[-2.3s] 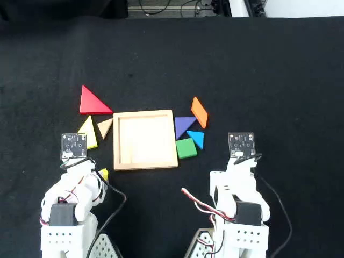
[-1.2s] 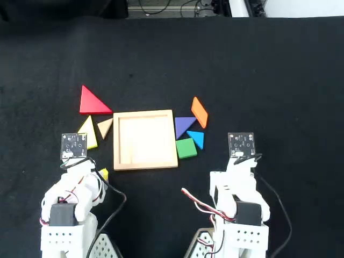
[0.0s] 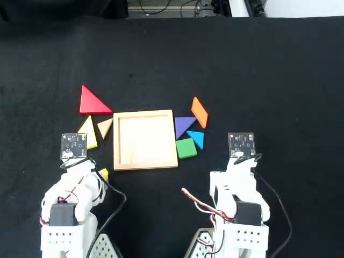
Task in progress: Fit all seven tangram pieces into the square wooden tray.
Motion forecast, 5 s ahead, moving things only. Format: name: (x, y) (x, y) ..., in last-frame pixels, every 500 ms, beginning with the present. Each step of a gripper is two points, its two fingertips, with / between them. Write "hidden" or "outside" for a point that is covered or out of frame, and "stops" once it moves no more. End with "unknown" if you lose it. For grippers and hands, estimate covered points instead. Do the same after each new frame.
left gripper: (78, 173)/(105, 171) (78, 173)/(105, 171) (66, 156)/(91, 153) (45, 129)/(66, 124) (51, 119)/(72, 117) (59, 101)/(84, 106) (70, 107)/(101, 91) (78, 112)/(113, 88) (74, 110)/(105, 84) (76, 111)/(105, 90) (77, 110)/(104, 89)
right gripper: (234, 168)/(228, 168) (234, 168)/(228, 168) (233, 160)/(226, 160) (230, 146)/(223, 146) (226, 137)/(219, 138) stops

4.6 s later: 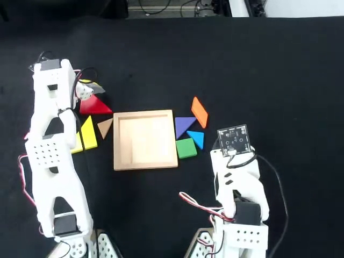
left gripper: (76, 111)/(105, 91) (77, 110)/(104, 89) (78, 110)/(104, 94) (78, 110)/(104, 95) (78, 110)/(105, 96) (78, 110)/(105, 96) (78, 110)/(105, 96) (79, 110)/(104, 94) (81, 109)/(101, 98) (81, 109)/(102, 98) (81, 107)/(103, 94)

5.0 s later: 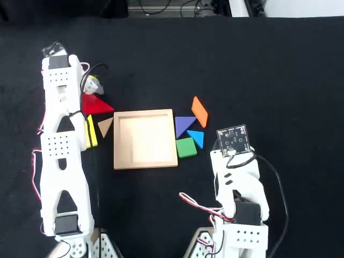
large red triangle: (94, 104) (107, 99) (113, 98) (111, 99) (113, 100) (113, 101) (111, 107) (117, 108) (117, 102) (119, 106) (119, 106)
left gripper: (81, 107)/(103, 94) (99, 96)/(125, 84) (101, 95)/(125, 82) (97, 102)/(121, 91) (99, 103)/(122, 93) (99, 103)/(123, 94) (98, 111)/(123, 103) (103, 112)/(129, 104) (103, 106)/(129, 98) (100, 103)/(119, 99) (91, 106)/(127, 108)

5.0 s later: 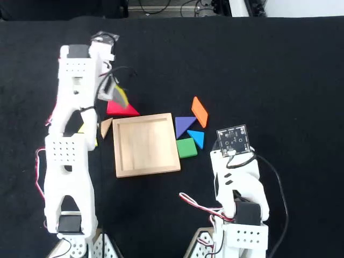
large red triangle: (119, 106) (119, 106) (119, 106) (107, 114) (99, 120) stops
small tan triangle: (105, 127) hidden hidden hidden (107, 138) stops
left gripper: (91, 106)/(127, 108) (98, 99)/(131, 104) (105, 92)/(134, 101) (77, 99)/(105, 110) (41, 105)/(70, 114) (59, 110)/(92, 124) (67, 133)/(102, 141) (68, 140)/(102, 144) (68, 141)/(102, 144) (69, 141)/(102, 145) (69, 142)/(103, 147)

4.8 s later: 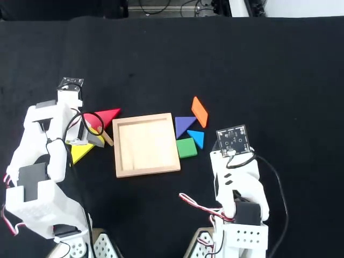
large yellow triangle: (81, 143) (80, 143) (80, 142) (81, 142) (82, 142) (93, 141) (112, 141) (123, 142) (124, 144) (125, 145) (127, 145)
left gripper: (69, 142)/(104, 147) (70, 142)/(101, 147) (70, 142)/(99, 147) (71, 142)/(100, 146) (72, 142)/(101, 147) (83, 141)/(113, 144) (102, 140)/(133, 139) (114, 140)/(145, 138) (114, 142)/(146, 140) (115, 144)/(147, 143) (125, 141)/(159, 141)

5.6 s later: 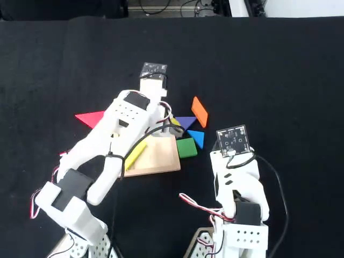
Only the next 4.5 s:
large red triangle: (98, 118) (98, 118) (98, 118) (98, 118) (97, 118) (96, 117) (96, 117) (95, 116) (87, 112) (78, 107)
large yellow triangle: (131, 144) (131, 144) (129, 146) hidden (121, 138) stops
small tan triangle: hidden hidden hidden (105, 137) hidden hidden (104, 135) (103, 135) (98, 134) (94, 133)
square wooden tray: (146, 145) (145, 146) (144, 146) (144, 146) (141, 142) (139, 139) stops
left gripper: (144, 135)/(182, 136) (146, 142)/(177, 149) (142, 140)/(173, 151) (144, 153)/(174, 169) (136, 154)/(166, 169) (112, 130)/(144, 139) (88, 107)/(121, 114) (82, 111)/(106, 127) (71, 108)/(93, 123) (60, 106)/(81, 120)

